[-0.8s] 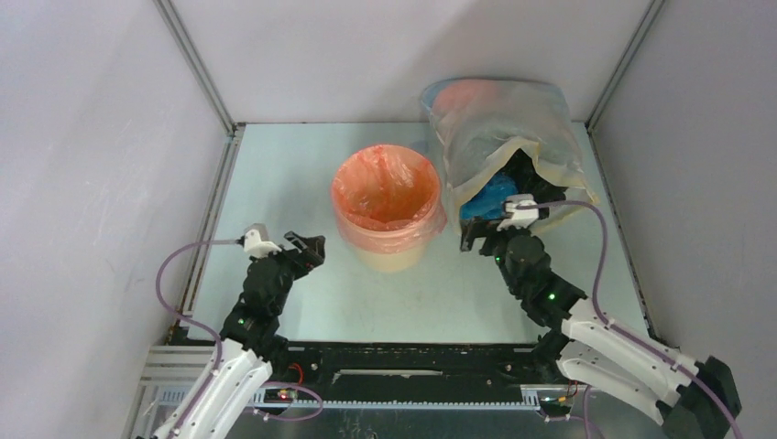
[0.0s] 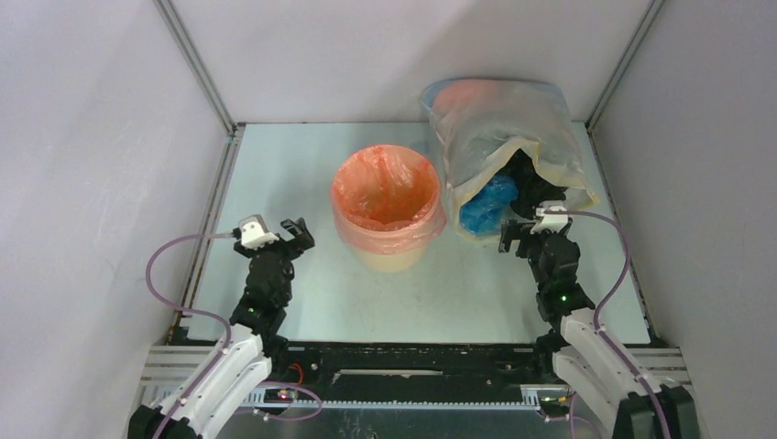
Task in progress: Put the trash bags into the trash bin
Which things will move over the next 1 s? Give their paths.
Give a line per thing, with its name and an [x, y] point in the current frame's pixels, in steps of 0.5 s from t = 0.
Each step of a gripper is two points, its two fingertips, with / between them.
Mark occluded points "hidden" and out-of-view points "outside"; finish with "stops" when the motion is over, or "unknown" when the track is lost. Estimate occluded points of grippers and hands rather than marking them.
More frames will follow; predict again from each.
robot's left gripper: [269, 232]/[299, 219] [243, 225]/[276, 212] [249, 223]/[282, 214]
robot's right gripper: [504, 224]/[539, 223] [518, 219]/[551, 222] [518, 214]/[551, 218]

